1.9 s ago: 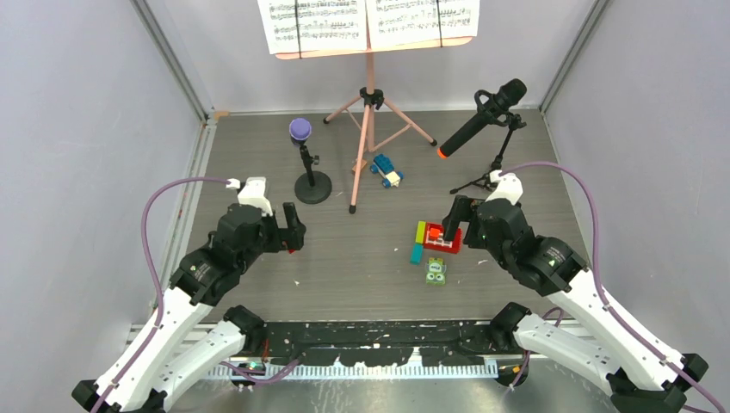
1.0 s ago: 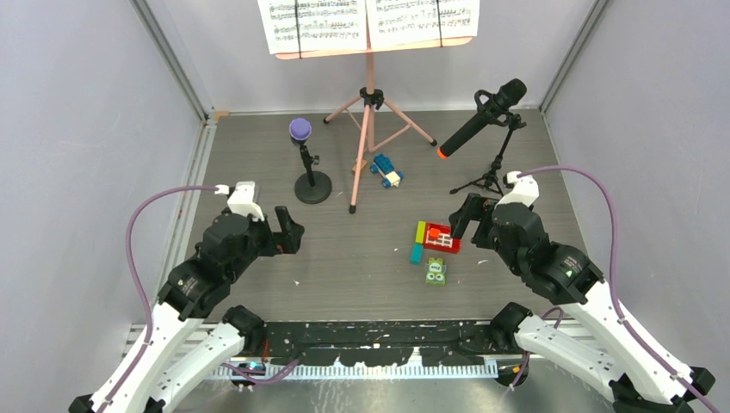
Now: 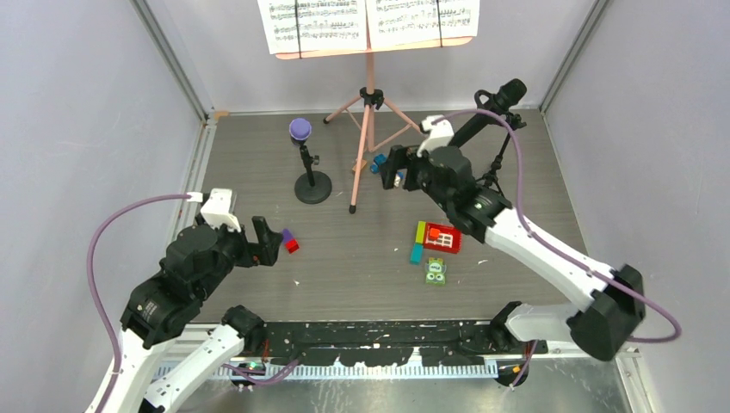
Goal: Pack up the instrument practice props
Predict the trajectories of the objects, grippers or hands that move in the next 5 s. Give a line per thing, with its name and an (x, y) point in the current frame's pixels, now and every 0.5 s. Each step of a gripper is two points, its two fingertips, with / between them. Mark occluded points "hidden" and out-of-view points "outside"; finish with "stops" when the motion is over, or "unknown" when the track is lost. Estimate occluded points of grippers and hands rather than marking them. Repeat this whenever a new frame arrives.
pink music stand: (371, 91) (371, 91) (371, 91) (371, 91) (372, 89) (372, 89) (372, 89) (372, 89) (374, 93) (376, 103) (381, 115)
white sheet music page: (314, 25) (314, 25) (314, 25) (314, 25) (316, 25) (316, 25) (316, 25) (316, 25) (317, 29) (316, 38) (316, 55)
white sheet music page: (423, 22) (423, 22) (423, 22) (423, 22) (424, 21) (424, 21) (424, 21) (424, 21) (427, 24) (431, 33) (443, 50)
blue and cream toy car: (387, 171) (387, 171) (387, 171) (387, 171) (387, 171) (387, 171) (387, 171) (387, 171) (388, 174) (395, 181) (396, 184)
robot's right gripper: (380, 166)/(414, 161) (366, 121)/(399, 117) (358, 106)/(386, 98) (359, 91)/(379, 84) (359, 84)/(371, 80) (360, 85)/(370, 81) (363, 85)/(370, 82) (363, 86)/(370, 83) (365, 91)/(371, 88) (367, 109)/(373, 106) (372, 141)/(379, 137)

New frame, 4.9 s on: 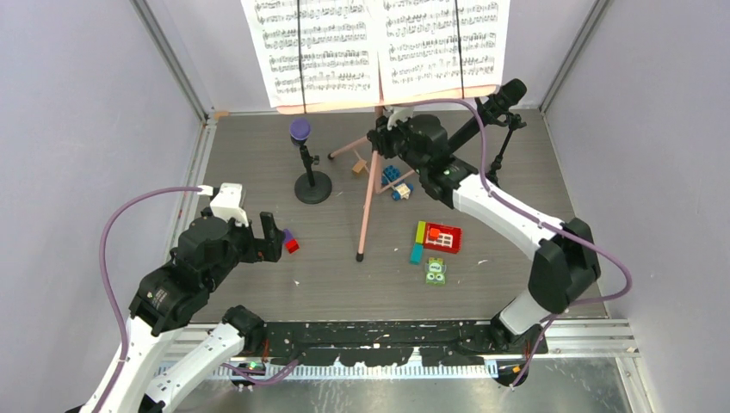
white sheet music page: (316, 51) (317, 65) stops
white sheet music page: (440, 47) (452, 59) (456, 64) stops
robot's left gripper: (247, 229)/(284, 232) (246, 229)/(284, 232) (246, 229)/(284, 232) (246, 229)/(284, 233) (247, 229)/(284, 233) (245, 231)/(281, 235) (225, 198)/(258, 206) (258, 149)/(285, 166) (276, 95)/(302, 107) (305, 84)/(322, 91) (299, 86)/(321, 93)
robot's right gripper: (371, 133)/(378, 129) (377, 162)/(384, 158) (375, 166)/(387, 160) (372, 170)/(391, 161) (379, 179)/(401, 168) (401, 188)/(424, 175) (434, 215)/(458, 207) (430, 211)/(444, 204) (405, 163)/(420, 157) (405, 133)/(422, 126) (406, 131)/(423, 123)

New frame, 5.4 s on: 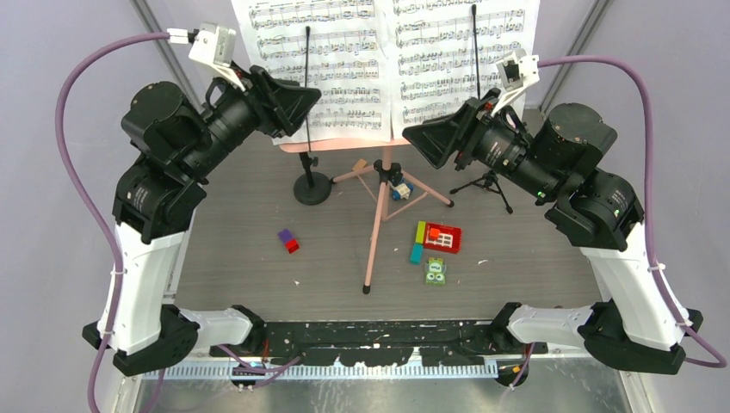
white sheet music page: (319, 70) (319, 70) (317, 70) (315, 71) (315, 71) (316, 71) (321, 70) (338, 68) (409, 88) (468, 129) (497, 175)
robot's left gripper: (299, 84)/(318, 89) (309, 83)/(320, 86) (312, 84)/(315, 85) (312, 85)/(314, 86) (312, 85)/(314, 86) (313, 85)/(314, 86) (312, 86)/(314, 86) (309, 88)/(310, 88) (307, 89)/(310, 90) (296, 89)/(314, 96) (263, 103)/(292, 115)
robot's right gripper: (405, 130)/(422, 122) (403, 131)/(420, 124) (396, 124)/(415, 118) (386, 112)/(405, 107) (377, 112)/(392, 108) (369, 112)/(381, 109) (371, 112)/(371, 112) (390, 110)/(390, 110) (437, 149)/(438, 149) (485, 212)/(486, 212) (505, 242)/(505, 242)

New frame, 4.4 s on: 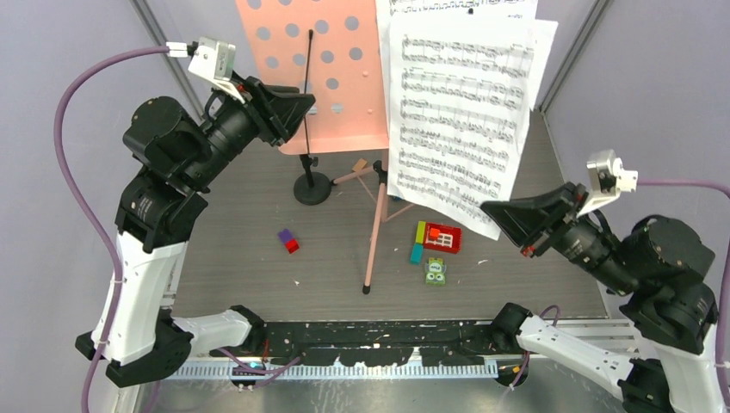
white sheet music page: (464, 123) (493, 169) (516, 216) (523, 252) (526, 254) stops
robot's left gripper: (298, 90)/(312, 95) (276, 97)/(303, 108) (248, 134)/(277, 144) (262, 153)/(289, 161) (263, 157)/(290, 164) (263, 163)/(291, 169) (266, 178)/(293, 183) (263, 177)/(283, 190) (276, 113)/(294, 130) (326, 94)/(341, 103) (350, 92)/(367, 101)
robot's right gripper: (480, 199)/(480, 199) (501, 238)/(501, 238) (510, 251)/(510, 251) (502, 250)/(503, 250) (497, 244)/(504, 255) (505, 234)/(517, 253) (483, 222)/(508, 238) (458, 228)/(484, 222) (482, 187)/(509, 175) (458, 123)/(491, 114) (460, 108)/(497, 102)

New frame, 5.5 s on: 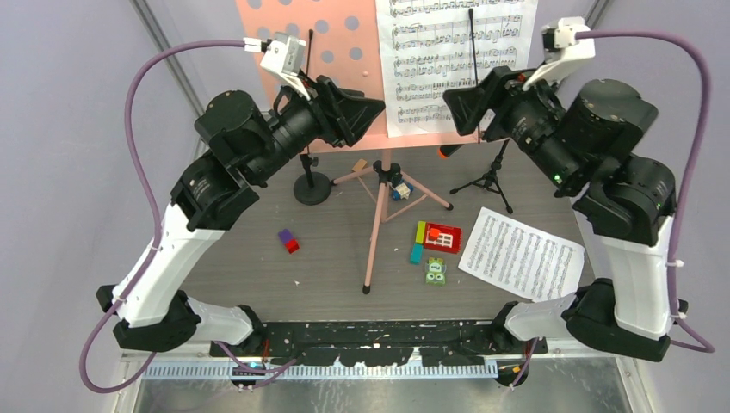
white sheet music page: (455, 67) (455, 67) (455, 67) (454, 67) (455, 66) (457, 66) (461, 66) (463, 67) (469, 67) (476, 67) (465, 67)
robot's left gripper: (364, 94)/(382, 101) (361, 94)/(381, 99) (368, 96)/(388, 101) (368, 98)/(389, 103) (375, 102)/(396, 108) (385, 106)/(405, 111) (394, 111)/(404, 114) (395, 110)/(403, 112) (400, 105)/(404, 106) (403, 105)/(404, 105) (382, 106)/(383, 106)
robot's right gripper: (448, 92)/(480, 87) (445, 90)/(472, 86) (456, 78)/(475, 75) (465, 76)/(466, 75) stops

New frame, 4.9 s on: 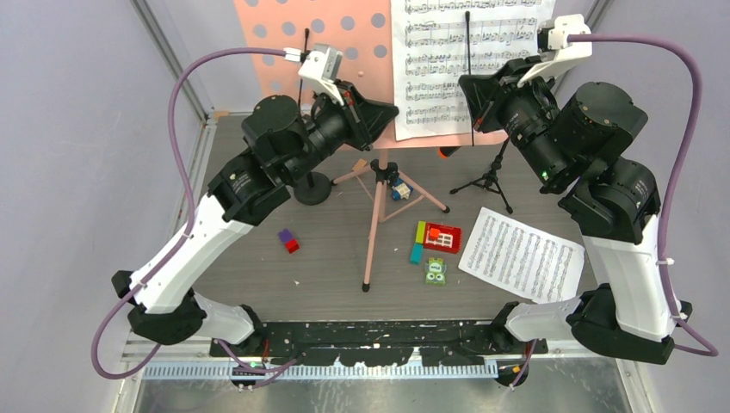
white sheet music page: (469, 67) (455, 67) (454, 67) (454, 67) (454, 67) (439, 66) (384, 62) (321, 62) (259, 95) (298, 188) (328, 269)
robot's left gripper: (394, 106)/(395, 106) (366, 114)/(367, 114) (367, 118)/(387, 123) (380, 123)/(399, 127) (390, 124)/(409, 129) (404, 124)/(406, 125) (383, 119)/(385, 119) (315, 124)/(316, 124) (302, 148)/(302, 149) (315, 213)/(316, 214) (324, 274)/(324, 274)
robot's right gripper: (464, 77)/(466, 77) (464, 77)/(466, 77) (464, 77)/(466, 77) (464, 77)/(466, 77) (464, 77)/(466, 77) (464, 78)/(466, 77) (464, 78)/(466, 77) (460, 80)/(467, 78) (465, 107)/(501, 97) (492, 177)/(520, 161) (462, 233)/(485, 232)

